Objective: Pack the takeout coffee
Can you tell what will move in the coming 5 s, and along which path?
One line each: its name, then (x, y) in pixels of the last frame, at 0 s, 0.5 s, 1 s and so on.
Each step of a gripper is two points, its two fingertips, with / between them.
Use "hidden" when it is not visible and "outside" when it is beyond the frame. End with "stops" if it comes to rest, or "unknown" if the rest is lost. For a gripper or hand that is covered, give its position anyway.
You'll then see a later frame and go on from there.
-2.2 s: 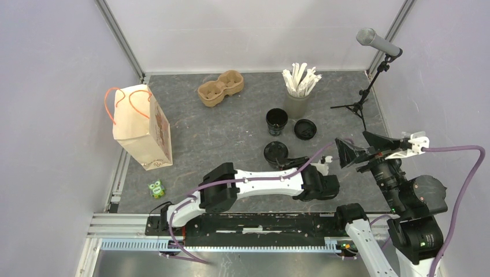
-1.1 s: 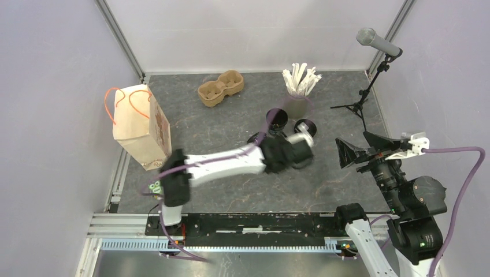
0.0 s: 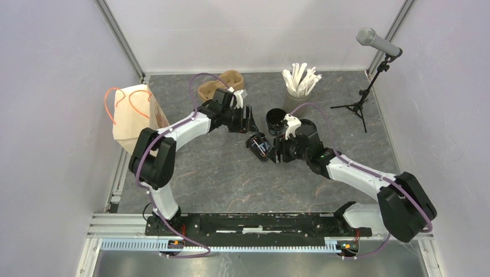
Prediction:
black lidded coffee cup: (260, 146) (261, 148) (264, 150) (269, 151) (270, 151) (264, 145) hidden hidden hidden hidden (292, 151)
robot's left gripper: (247, 132)/(258, 131) (250, 134)/(260, 135) (258, 140)/(264, 140) (267, 146)/(273, 147) (269, 139)/(276, 141) (218, 119)/(232, 120) (190, 147)/(206, 150) stops
robot's right gripper: (267, 155)/(277, 151) (263, 149)/(271, 147) (269, 156)/(278, 153) (276, 164)/(285, 161) (279, 160)/(289, 157) (263, 146)/(279, 144) (255, 143)/(270, 141) (259, 144)/(267, 142) (266, 146)/(270, 145) (276, 145)/(279, 145) (299, 144)/(302, 144)

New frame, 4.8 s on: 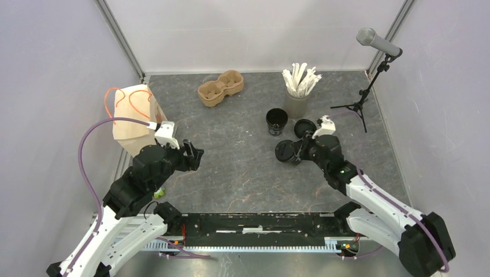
black lidded coffee cup: (288, 152) (301, 151) (309, 151) stops
paper bag with orange handles: (142, 128) (142, 128) (142, 128) (142, 128) (142, 128) (142, 128) (142, 128) (144, 128) (156, 129) (196, 140) (229, 152)
robot's left gripper: (186, 147)/(203, 149) (187, 147)/(203, 149) (187, 147)/(203, 149) (187, 147)/(203, 149) (189, 145)/(206, 147) (182, 110)/(204, 110) (137, 117)/(160, 113) (141, 117)/(155, 113) (159, 112)/(159, 112) (205, 122)/(205, 122) (243, 146)/(243, 146)
robot's right gripper: (293, 143)/(296, 144) (314, 143)/(316, 144) (320, 144)/(323, 146) (321, 145)/(326, 148) (324, 136)/(332, 138) (290, 147)/(300, 143) (289, 153)/(299, 147) (293, 157)/(304, 150) (294, 157)/(307, 149) (297, 156)/(310, 148) (300, 154)/(314, 147)

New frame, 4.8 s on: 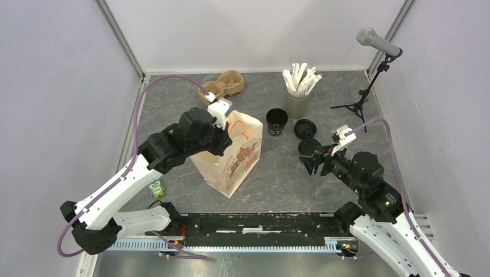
robot's left gripper: (231, 141)/(231, 141) (243, 142)/(251, 148) (201, 116)/(226, 126) (173, 86)/(200, 86) (199, 75)/(219, 79) (214, 78)/(227, 84) (216, 77)/(224, 80) (217, 79)/(223, 82) (217, 79)/(223, 83) (218, 81)/(224, 85) (220, 83)/(224, 86)
robot's right gripper: (299, 155)/(313, 148) (299, 154)/(313, 147) (297, 154)/(314, 146) (293, 157)/(312, 147) (297, 151)/(316, 142) (300, 150)/(322, 146) (300, 151)/(321, 150) (299, 145)/(320, 144) (304, 146)/(326, 145) stops

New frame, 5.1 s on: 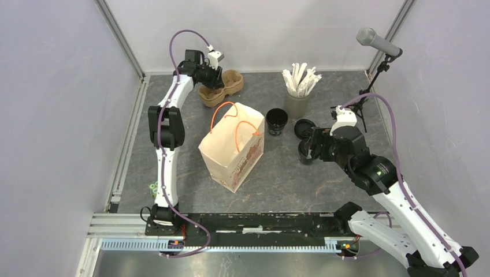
brown cardboard cup carrier: (221, 87) (222, 80) (218, 63) (216, 57) (222, 77) (227, 93) (232, 107) (234, 114) (236, 121) stops
robot's left gripper: (220, 83)/(224, 86) (221, 78)/(226, 80) (220, 63)/(225, 65) (212, 52)/(218, 51) (220, 76)/(225, 74) (228, 93)/(232, 91) (231, 105)/(235, 102) (230, 116)/(235, 113) (235, 119)/(239, 117) (238, 112)/(242, 109) (236, 114)/(239, 111)
robot's right gripper: (306, 144)/(329, 144) (306, 144)/(329, 144) (295, 121)/(317, 121) (269, 106)/(286, 99) (247, 121)/(257, 104) (236, 135)/(243, 113) (240, 131)/(243, 119) (245, 128)/(245, 128) stops

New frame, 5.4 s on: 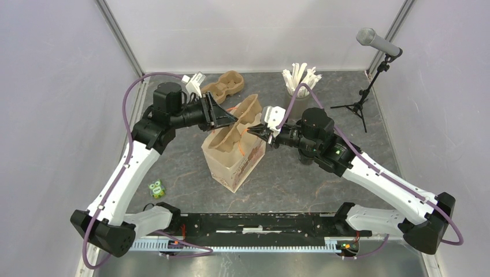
brown cardboard cup carrier: (234, 123) (236, 128) (235, 132) (233, 134) (232, 138) (230, 143) (231, 151) stops
robot's left gripper: (233, 122)/(237, 120) (233, 125)/(238, 126) (235, 130)/(241, 132) (230, 129)/(237, 131) (230, 135)/(236, 137) (227, 143)/(233, 145) (223, 129)/(241, 133) (216, 129)/(236, 130) (194, 142)/(214, 141) (191, 153)/(207, 151) (197, 151)/(207, 149)
robot's right gripper: (247, 130)/(247, 130) (246, 133)/(246, 133) (245, 138)/(245, 138) (244, 137)/(244, 137) (245, 137)/(245, 137) (245, 138)/(245, 138) (246, 139)/(246, 139) (244, 132)/(252, 114) (238, 93)/(248, 85) (237, 110)/(243, 103) (239, 110)/(239, 110)

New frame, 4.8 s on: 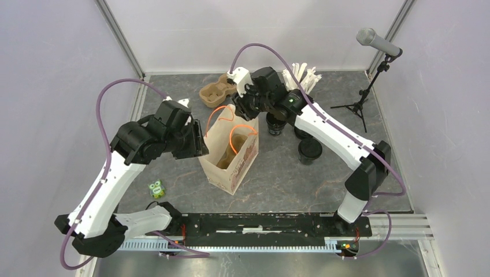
paper bag with orange handles: (229, 149) (232, 153) (234, 158) (235, 160) (237, 156) (239, 149) (242, 133) stops
brown cardboard cup carrier: (231, 152) (235, 159) (237, 166) (237, 168) hidden hidden hidden hidden hidden hidden hidden
robot's left gripper: (196, 153)/(207, 151) (200, 140)/(208, 138) (197, 121)/(215, 117) (193, 152)/(210, 147) (202, 160)/(203, 160) (206, 135)/(206, 135) (199, 128)/(212, 127) (205, 117)/(216, 116) (209, 114)/(216, 113) (212, 116)/(212, 116) (212, 120)/(212, 120)
robot's right gripper: (236, 112)/(240, 108) (246, 115)/(246, 115) (262, 129)/(262, 129) (260, 130)/(267, 129) (261, 116)/(284, 109) (264, 112)/(284, 103) (266, 112)/(284, 103) (272, 115)/(293, 105) (289, 124)/(313, 118) (310, 138)/(330, 135) (303, 147)/(324, 141)

